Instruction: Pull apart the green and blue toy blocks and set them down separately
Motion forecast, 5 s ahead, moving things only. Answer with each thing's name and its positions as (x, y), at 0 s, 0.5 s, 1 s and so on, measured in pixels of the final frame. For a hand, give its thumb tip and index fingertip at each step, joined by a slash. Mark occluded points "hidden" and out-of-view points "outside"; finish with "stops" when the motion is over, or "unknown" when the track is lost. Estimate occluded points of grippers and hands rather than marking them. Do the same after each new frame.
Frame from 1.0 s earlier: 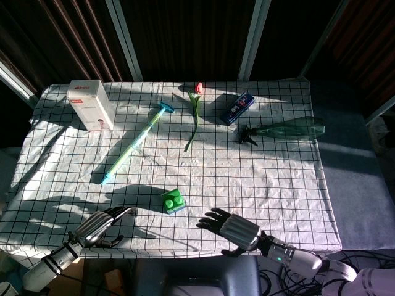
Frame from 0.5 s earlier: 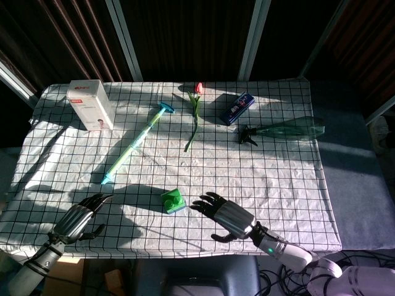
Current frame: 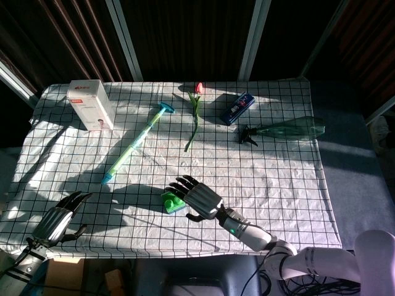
green toy block: (173, 200) (173, 200) (170, 199) (169, 196) (167, 183) (156, 175) (149, 174) (144, 179) (143, 178) (144, 178) (148, 173)
blue toy block: (175, 204) (175, 204) (172, 203) (169, 200) (161, 186) (146, 179) (138, 178) (134, 183) (131, 182) (130, 182) (124, 178)
left robot hand: (85, 226)/(92, 194) (85, 227)/(91, 194) (82, 227)/(89, 194) (82, 225)/(87, 192) (88, 219)/(90, 183) (117, 203)/(123, 179) (136, 203)/(133, 171) (136, 198)/(137, 164) (134, 195)/(134, 166) (131, 195)/(130, 169) (121, 191)/(118, 167)
right robot hand: (186, 215)/(165, 189) (179, 208)/(162, 186) (175, 208)/(162, 190) (174, 204)/(161, 187) (172, 192)/(158, 173) (161, 186)/(151, 161) (152, 186)/(143, 162) (147, 190)/(139, 166) (146, 190)/(138, 166) (146, 190)/(138, 165) (152, 185)/(143, 160)

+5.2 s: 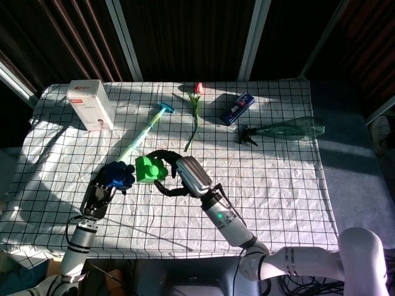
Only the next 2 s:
green toy block: (151, 169) (189, 154) (220, 179) (224, 185) (226, 186)
blue toy block: (119, 175) (103, 181) (101, 202) (99, 203) (98, 203)
left robot hand: (115, 188)/(111, 165) (100, 192)/(96, 169) (99, 213)/(99, 192) (94, 217)/(93, 186) (67, 219)/(64, 184)
right robot hand: (155, 181)/(146, 157) (193, 166)/(186, 142) (222, 187)/(213, 170) (233, 192)/(223, 165) (299, 202)/(299, 165)

